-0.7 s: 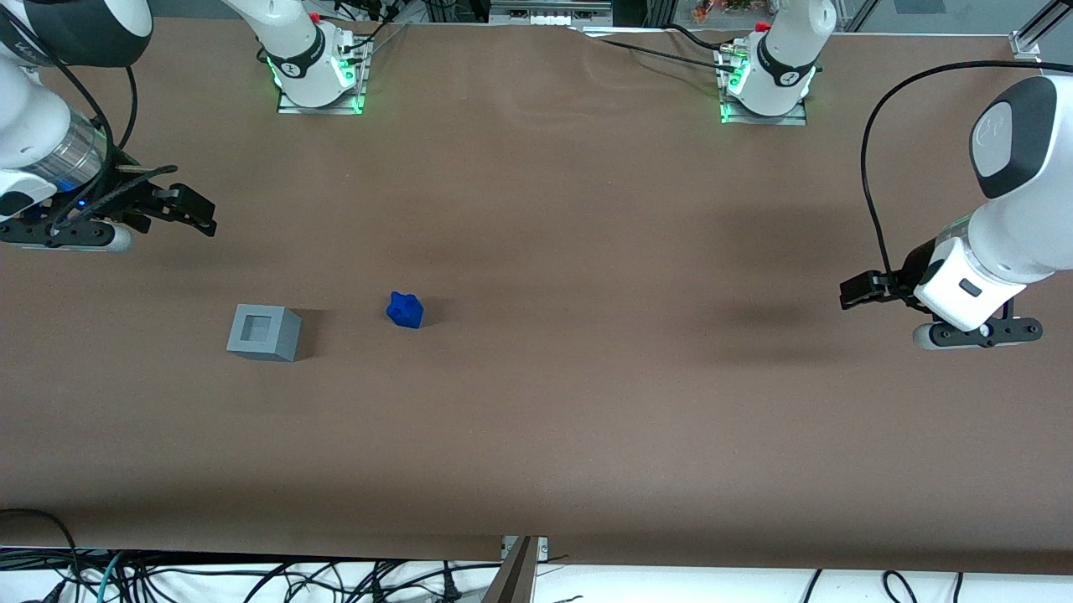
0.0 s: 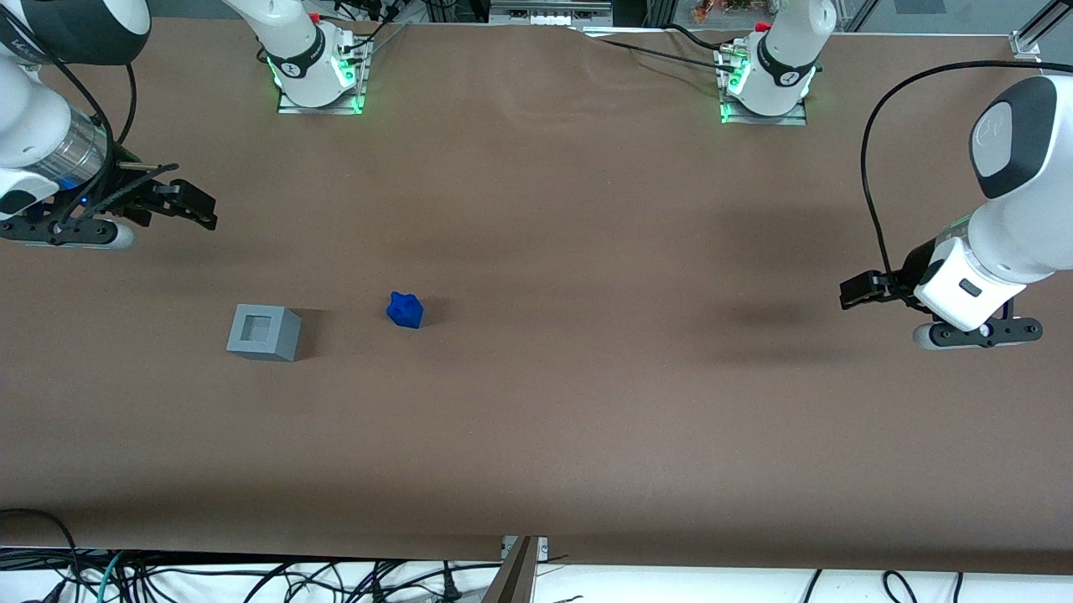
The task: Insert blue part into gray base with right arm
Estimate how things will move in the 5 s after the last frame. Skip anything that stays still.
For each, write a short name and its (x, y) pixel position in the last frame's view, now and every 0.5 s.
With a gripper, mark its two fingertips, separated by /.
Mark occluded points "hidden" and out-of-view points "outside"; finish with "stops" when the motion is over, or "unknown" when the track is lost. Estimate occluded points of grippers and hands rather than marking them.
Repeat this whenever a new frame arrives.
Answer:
blue part: (404, 310) (404, 310) (404, 310) (404, 310) (404, 310) (404, 310) (404, 310) (404, 310) (403, 311) (373, 314) (303, 319)
gripper: (152, 221)/(212, 224) (149, 217)/(209, 221) (149, 217)/(209, 220) (156, 219)/(216, 222) (173, 226)/(232, 228) (292, 290)/(341, 299) (356, 305)/(398, 316) (377, 302)/(417, 313) (384, 296)/(418, 305) (391, 302)/(413, 308) (302, 302)/(328, 306)

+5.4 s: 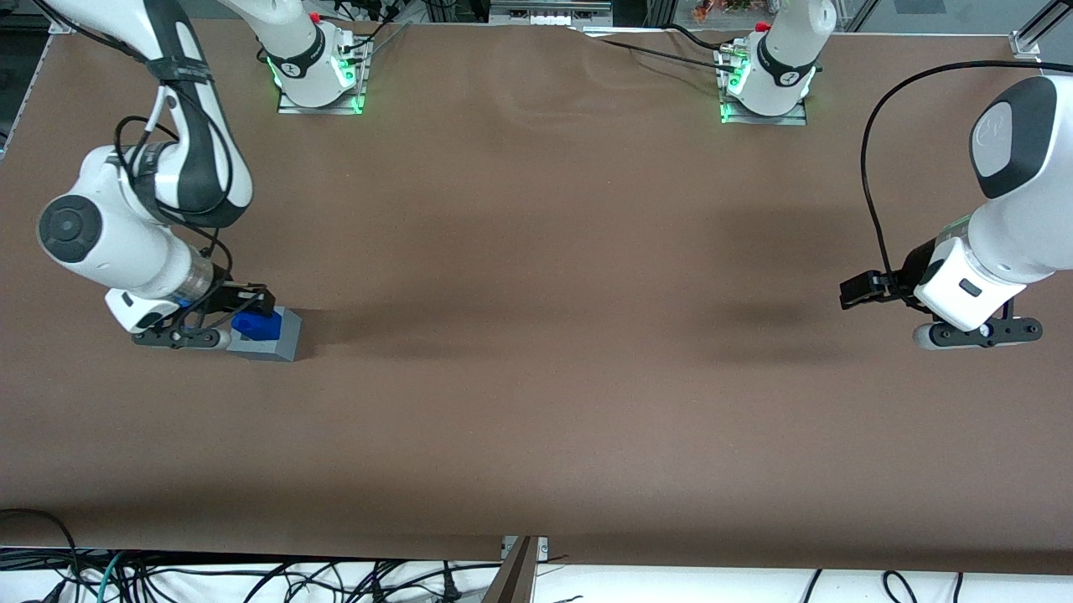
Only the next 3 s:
gripper: (242, 312)/(269, 313) (229, 313)/(255, 313) (227, 313)/(253, 314) (231, 314)/(256, 315) (234, 316)/(259, 317) (214, 316)/(259, 319) (154, 260)/(204, 260)

